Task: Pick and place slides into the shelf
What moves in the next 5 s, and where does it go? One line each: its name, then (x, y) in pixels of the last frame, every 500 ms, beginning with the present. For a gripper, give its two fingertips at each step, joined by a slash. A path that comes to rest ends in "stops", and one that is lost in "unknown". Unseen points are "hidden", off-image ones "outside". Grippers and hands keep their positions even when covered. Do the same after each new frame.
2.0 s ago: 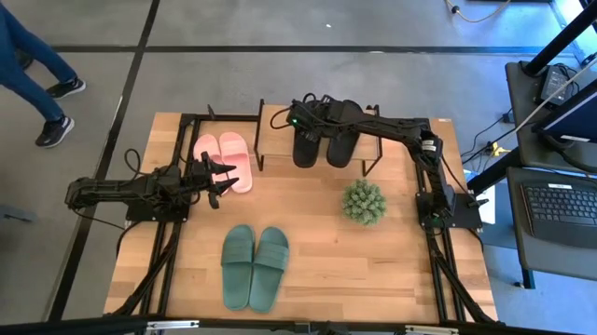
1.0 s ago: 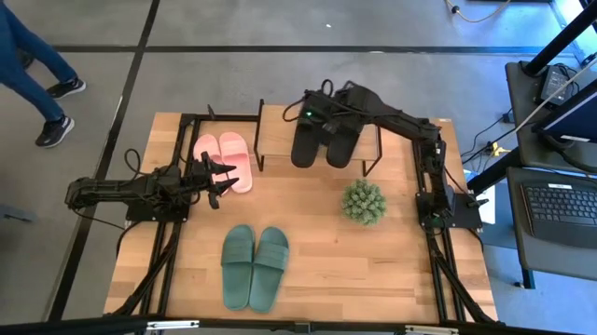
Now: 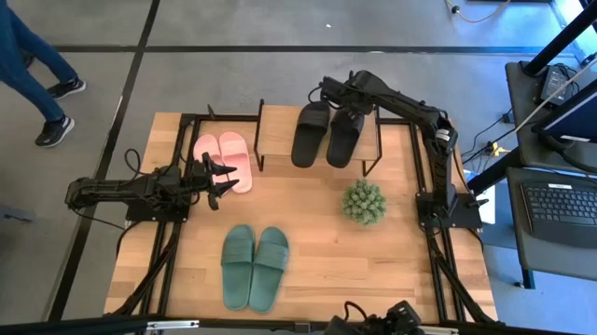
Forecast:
black slide sandal: (310, 135) (306, 135) (297, 137) (297, 137) (297, 137) (297, 137) (297, 137) (299, 137) stops
black slide sandal: (345, 134) (341, 135) (330, 139) stops
wooden shelf with black frame: (318, 135) (313, 135) (304, 137) stops
robot's right gripper: (362, 113)/(374, 102) (356, 116)/(368, 105) (342, 118)/(353, 107) (339, 111)/(351, 100) (295, 136)/(302, 121) (267, 159)/(271, 143) (268, 164)/(271, 149) (276, 169)/(279, 153) (286, 170)/(288, 155) (273, 168)/(275, 151) (280, 162)/(283, 146)

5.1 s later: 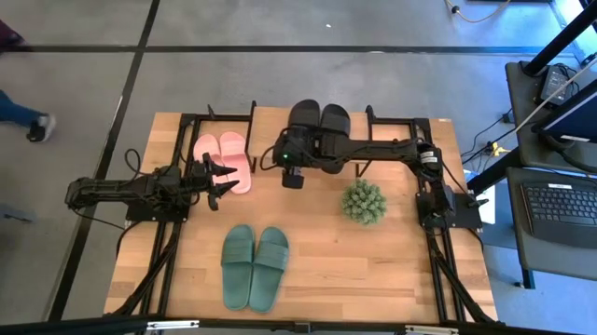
robot's left gripper: (238, 171)/(240, 181) (238, 170)/(240, 181) (238, 171)/(240, 181) (238, 171)/(240, 181) (238, 170)/(239, 181) (238, 170)/(239, 181) (236, 172)/(236, 185) (234, 204)/(230, 215) (251, 241)/(247, 252) (256, 252)/(251, 264) (262, 241)/(255, 260)
robot's right gripper: (283, 163)/(286, 147) (290, 167)/(292, 151) (294, 188)/(296, 171) (308, 241)/(306, 222) (335, 227)/(339, 209) (363, 187)/(367, 169) (377, 179)/(381, 163) stops

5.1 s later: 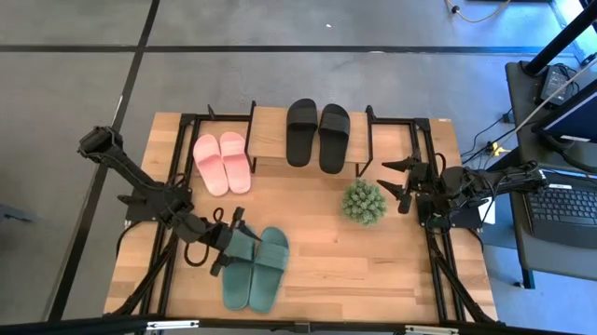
green slide sandal: (238, 266) (238, 266) (238, 266) (238, 266) (238, 265) (238, 264) (238, 264) (239, 261) (242, 247) (253, 215) (263, 209)
robot's left gripper: (262, 241)/(255, 261) (256, 250)/(249, 269) (252, 246)/(251, 264) (243, 252)/(245, 270) (236, 239)/(239, 255) (238, 239)/(242, 255) (239, 242)/(242, 254) (242, 245)/(242, 245) (244, 225)/(244, 225) (256, 196)/(256, 196) (270, 193)/(270, 193)

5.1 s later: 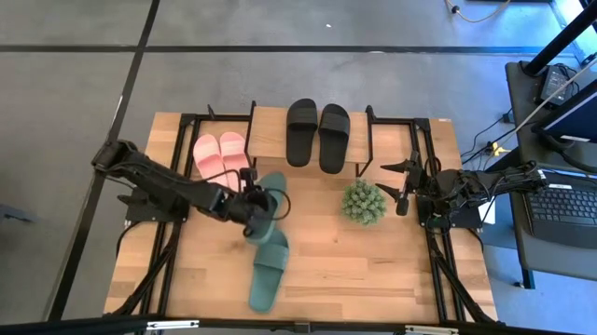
green slide sandal: (265, 207) (264, 196) (266, 187) (267, 186) (267, 186) (266, 186) (266, 187) (266, 187) (266, 187) (266, 185) (266, 181)
robot's left gripper: (269, 189)/(269, 189) (266, 176)/(266, 176) (271, 173)/(271, 173) (270, 171)/(271, 175) (272, 170)/(274, 181) (264, 169)/(267, 179) (263, 171)/(266, 182) (263, 170)/(267, 184) (260, 178)/(264, 193) (258, 222)/(257, 237) (262, 220)/(261, 235)

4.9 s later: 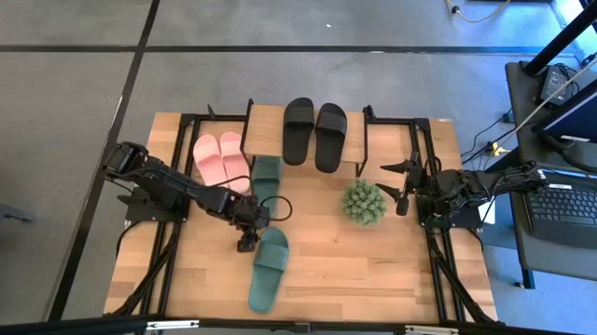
green slide sandal: (266, 183) (267, 174) (267, 159) (268, 153) stops
robot's left gripper: (261, 223)/(260, 238) (264, 208)/(264, 223) (263, 189)/(266, 203) (262, 181)/(266, 195) (268, 208)/(267, 224) (270, 237)/(267, 255) (275, 257)/(272, 275) (274, 247)/(272, 264) (274, 248)/(272, 265) (275, 246)/(273, 263) (273, 242)/(272, 255)

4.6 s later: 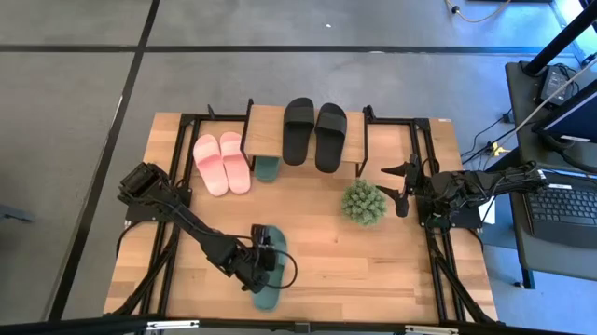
green slide sandal: (269, 267) (269, 261) (274, 248) (279, 236) (287, 208) (292, 193) (293, 185) (294, 182) (295, 181) (295, 181) (295, 176)
robot's left gripper: (274, 244)/(273, 261) (273, 243)/(272, 254) (271, 244)/(271, 245) (283, 223)/(283, 223) (294, 197)/(294, 197) (300, 180)/(300, 180) (298, 170)/(298, 170) (298, 169)/(297, 173) (295, 175)/(293, 184) (285, 217)/(282, 226) (290, 215)/(287, 223)

